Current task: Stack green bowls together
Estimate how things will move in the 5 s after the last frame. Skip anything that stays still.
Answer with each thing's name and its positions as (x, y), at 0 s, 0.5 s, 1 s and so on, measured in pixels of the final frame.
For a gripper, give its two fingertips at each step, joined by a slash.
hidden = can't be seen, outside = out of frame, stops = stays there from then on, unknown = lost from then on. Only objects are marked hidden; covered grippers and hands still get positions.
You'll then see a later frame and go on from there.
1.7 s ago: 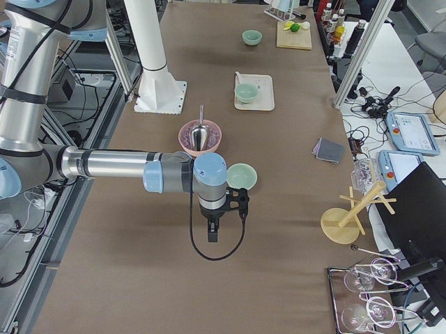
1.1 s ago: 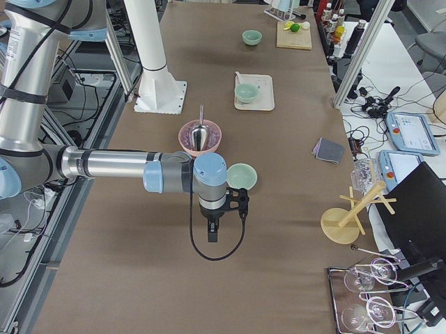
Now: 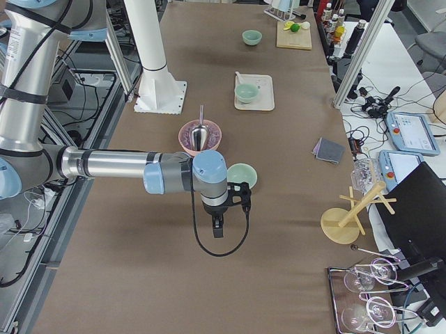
robot's left gripper: outside outside outside outside outside (258, 4)/(256, 9) (258, 16)/(257, 22) (256, 24)/(255, 28) (255, 27)/(254, 30) (254, 28)/(253, 30) (252, 30)/(251, 32)
robot's right gripper: (219, 209)/(220, 233) (228, 200)/(233, 223) (236, 184)/(244, 206) (245, 168)/(250, 192) (254, 156)/(257, 178) (257, 154)/(258, 173) (256, 155)/(258, 174) stops

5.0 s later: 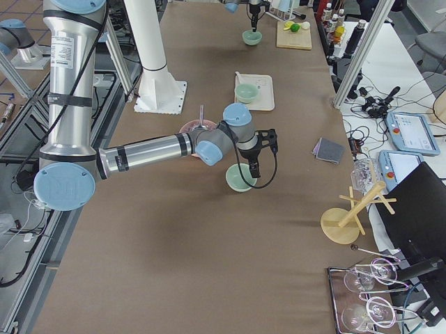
light green bowl: (252, 38) (252, 38) (252, 38) (253, 41) (255, 44) (257, 48) (255, 61) (250, 78) (248, 86) stops
robot's left gripper: (252, 30)/(251, 32) (250, 31)/(250, 32) (250, 31)/(250, 32) (250, 31)/(250, 31) (252, 31)/(252, 31) (256, 38)/(256, 39) (253, 57)/(253, 57) (246, 73)/(246, 74) (243, 79)/(243, 79) stops

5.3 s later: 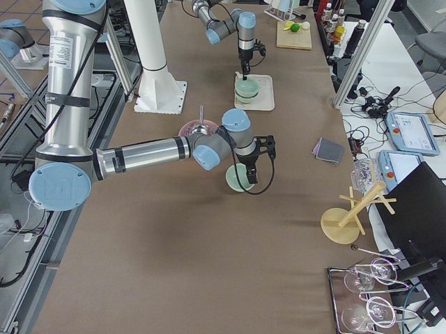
robot's left gripper: (243, 79)/(243, 79) (244, 79)/(244, 79) (244, 80)/(244, 80) (243, 81)/(243, 81) (242, 81)/(242, 81) (242, 82)/(243, 82) (243, 82)/(243, 83) (243, 82)/(244, 85) (243, 76)/(244, 82) (245, 51)/(247, 59) (258, 17)/(256, 24)
robot's right gripper: (254, 163)/(255, 182) (254, 163)/(255, 182) (254, 163)/(255, 182) (254, 163)/(255, 182) (254, 163)/(255, 182) (254, 163)/(255, 182) (254, 163)/(255, 182) (254, 163)/(255, 182) (254, 163)/(255, 181) (253, 164)/(255, 183) (250, 175)/(251, 194)

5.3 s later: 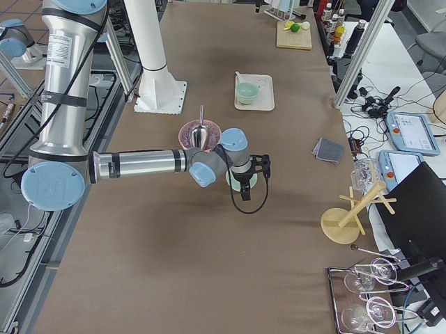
light green bowl: (241, 177) (241, 177) (241, 177) (241, 177) (241, 177) (241, 177) (240, 176) (239, 171) (252, 135) (258, 105) (252, 85)
robot's left gripper: (258, 4)/(255, 11) outside/(251, 5) outside/(249, 5) outside/(249, 5) outside/(248, 5) outside/(247, 5) outside/(247, 5) outside/(247, 6) (250, 0)/(247, 6) (249, 1)/(246, 7) (246, 1)/(244, 6)
robot's right gripper: (247, 179)/(248, 198) (246, 175)/(247, 192) (241, 181)/(241, 195) (238, 187)/(238, 195) (238, 186)/(238, 192) (237, 187)/(237, 192) (237, 188)/(237, 191) (239, 184)/(239, 185) (256, 151)/(257, 152) (259, 110)/(259, 110) (250, 88)/(250, 89)

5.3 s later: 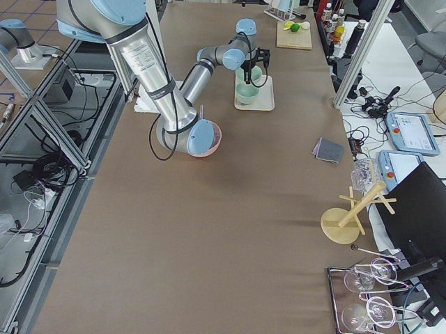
light green bowl: (249, 74) (248, 76) (247, 79) (246, 84) (246, 85) (247, 85) stops
robot's right gripper: (248, 83)/(248, 84) (246, 85)/(246, 86) (245, 89)/(245, 90) (244, 91)/(244, 92) stops

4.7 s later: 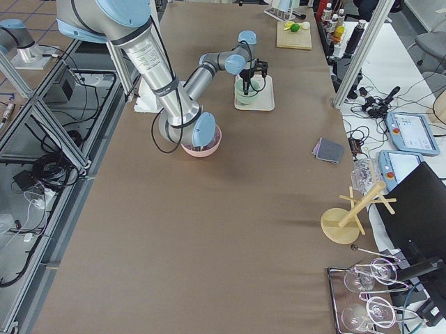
robot's left gripper: outside/(238, 5) outside/(238, 5) outside/(238, 5) outside/(237, 1) outside stops
robot's right gripper: (246, 94)/(246, 94) (245, 94)/(245, 95) (247, 84)/(247, 94) (255, 77)/(255, 90) (263, 97)/(265, 110) (258, 140)/(263, 155) (240, 183)/(241, 202) (229, 194)/(226, 217) (215, 208)/(211, 232) (212, 215)/(208, 241) (213, 215)/(209, 240)

